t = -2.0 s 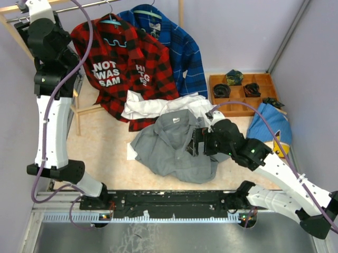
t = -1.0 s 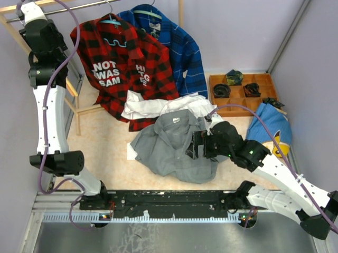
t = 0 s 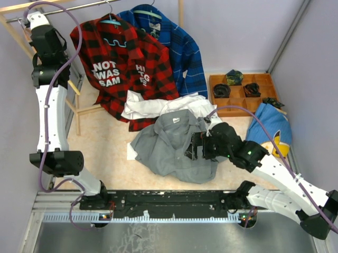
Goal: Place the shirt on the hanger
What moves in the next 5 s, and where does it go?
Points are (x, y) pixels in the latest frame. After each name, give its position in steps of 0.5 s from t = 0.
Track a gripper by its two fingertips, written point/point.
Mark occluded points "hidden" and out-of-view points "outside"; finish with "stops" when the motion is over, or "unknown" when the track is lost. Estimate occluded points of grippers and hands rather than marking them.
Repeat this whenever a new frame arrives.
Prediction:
yellow hanger: (60, 53) (60, 53) (60, 53) (61, 53) (71, 63) (96, 90) (121, 114) (139, 126) (153, 134) (165, 140) (168, 143)
robot's left gripper: (45, 52)/(47, 51) (46, 51)/(49, 50) (50, 50)/(52, 49) (54, 52)/(57, 51) (62, 67)/(65, 66) (94, 97)/(96, 97) (109, 118)/(111, 119) (133, 124)/(135, 126) (150, 129)/(152, 131) (166, 135)/(167, 137) (168, 137)/(169, 139)
robot's right gripper: (185, 153)/(202, 150) (185, 156)/(202, 153) (184, 157)/(200, 154) (184, 157)/(201, 154) (186, 155)/(203, 152) (187, 150)/(203, 146) (194, 143)/(211, 138) (201, 138)/(218, 129) (189, 129)/(205, 111) (181, 128)/(190, 111) (184, 119)/(185, 117)

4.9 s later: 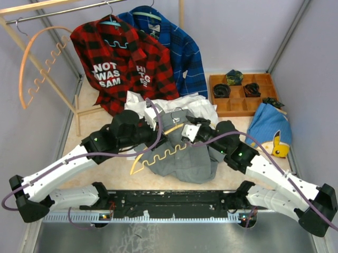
yellow hanger: (168, 144) (164, 140) (172, 155) (170, 161) (169, 160) (160, 151) (148, 138) (139, 124) (133, 121) stops
robot's left gripper: (168, 137)/(170, 139) (161, 129)/(168, 138) (159, 127)/(164, 141) (176, 129)/(178, 141) (184, 137)/(184, 137) (173, 124)/(173, 124) (152, 106)/(152, 106) (129, 90)/(129, 90) (121, 87)/(121, 87) stops
robot's right gripper: (184, 121)/(186, 117) (182, 117)/(182, 116) (178, 128)/(179, 127) (176, 133)/(176, 132) (175, 135)/(175, 133) (183, 139)/(189, 124) (187, 122)/(200, 107) (172, 111)/(183, 112) (138, 116)/(148, 117) (128, 113)/(136, 114) (124, 114)/(127, 115)

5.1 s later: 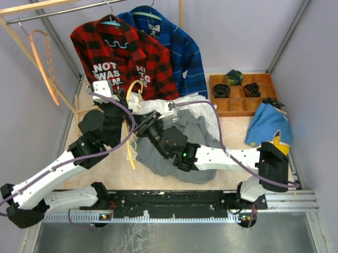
yellow hanger: (133, 121) (137, 115) (159, 116) (187, 128) (188, 143) (179, 150) (182, 145) (181, 156) (178, 160) (179, 161) (183, 163)
robot's left gripper: (122, 88)/(122, 88) (110, 90)/(120, 88) (104, 100)/(125, 106) (131, 112)/(147, 131) (152, 121)/(160, 141) (163, 130)/(165, 139) (162, 139)/(162, 141) (164, 151)/(164, 153) (160, 155)/(160, 157) (159, 155)/(159, 158) (160, 161)/(160, 163)
robot's right gripper: (125, 114)/(126, 114) (128, 114)/(128, 114) (155, 112)/(155, 112) (180, 130)/(180, 130) (186, 150)/(186, 150) (175, 160)/(176, 160) (182, 148)/(188, 138) (184, 152)/(188, 132) (173, 165)/(173, 148) (173, 160)/(174, 150) (171, 160)/(171, 158)

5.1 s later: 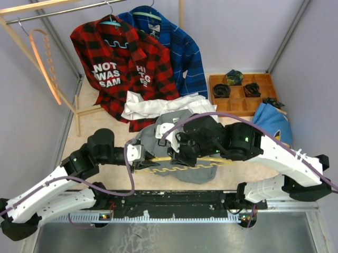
yellow hanger: (184, 164) (187, 166) (196, 161) (203, 146) (206, 133) (214, 136) (221, 139) (228, 142) (229, 140) (219, 139) (203, 142)
grey button-up shirt: (178, 147) (178, 147) (178, 147) (178, 147) (178, 147) (178, 147) (178, 147) (178, 147) (177, 144) (175, 140) (174, 140)
robot's left gripper: (161, 162)/(160, 165) (160, 161)/(158, 175) (151, 146)/(154, 171) (142, 134)/(156, 148) (138, 129)/(152, 132) (142, 123)/(157, 124) (149, 122)/(161, 123) (157, 124)/(157, 124) (154, 116)/(154, 116) (143, 105)/(143, 105) (131, 117)/(131, 117)
robot's right gripper: (171, 161)/(171, 159) (170, 162)/(171, 159) (194, 157)/(195, 156) (214, 145)/(215, 144) (209, 120)/(211, 120) (228, 112)/(230, 113) (230, 126)/(232, 126) (231, 132)/(232, 132) (238, 132)/(240, 132) (223, 135)/(225, 134) (205, 135)/(206, 134)

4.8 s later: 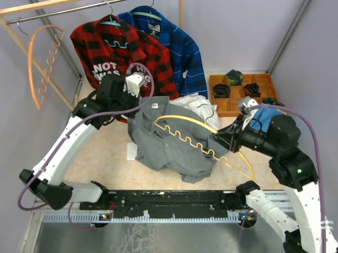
yellow hanger: (208, 142) (196, 140) (186, 130) (184, 120) (185, 120) (179, 118) (175, 117) (180, 109) (177, 121) (173, 146) (166, 155)
grey button-up shirt: (174, 139) (173, 142) (175, 141) (177, 139) (178, 136) (178, 135) (177, 133) (179, 124) (177, 134) (174, 154) (171, 159)
robot's left gripper: (139, 109)/(139, 109) (132, 117)/(132, 117) (146, 111)/(146, 111) (168, 98)/(168, 98) (168, 109)/(168, 109) (178, 112)/(178, 112) (182, 116)/(184, 117) (146, 100)/(163, 118) (135, 96)/(149, 121) (163, 125)/(167, 145) (166, 143)/(166, 160)
robot's right gripper: (211, 134)/(212, 133) (199, 132)/(200, 130) (184, 129)/(184, 128) (188, 108)/(189, 106) (199, 116)/(200, 115) (191, 121)/(192, 119) (187, 119)/(188, 118) (197, 116)/(198, 114) (202, 128)/(203, 126) (192, 148)/(192, 146) (188, 156)/(188, 154)

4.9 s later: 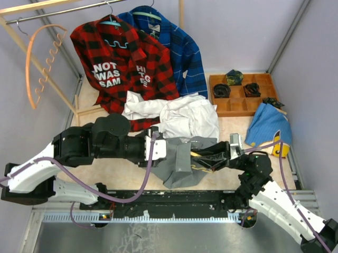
yellow hanger: (166, 154) (162, 157) (156, 160) (150, 163) (149, 156) (149, 149) (150, 137) (152, 129) (153, 127) (156, 131) (156, 134)
grey button-up shirt: (172, 159) (168, 161) (166, 162) (164, 163) (161, 162) (158, 161) (156, 157) (157, 152) (158, 152) (158, 154) (156, 155)
robot's left gripper: (166, 142)/(166, 159) (171, 148)/(171, 160) (170, 155)/(170, 156) (150, 157)/(150, 159) (136, 156)/(136, 158) (138, 154)/(139, 157) (132, 135)/(133, 137) (133, 126)/(135, 128) (136, 127)/(137, 128) (137, 130)/(138, 132) (130, 130)/(131, 132)
robot's right gripper: (188, 155)/(189, 153) (186, 159)/(186, 157) (185, 159)/(185, 156) (200, 146)/(206, 134) (194, 154)/(196, 148) (199, 146)/(204, 140) (214, 147)/(219, 144) (198, 139)/(202, 137) (170, 154)/(174, 150) (153, 164)/(162, 153) (169, 170)/(178, 158)

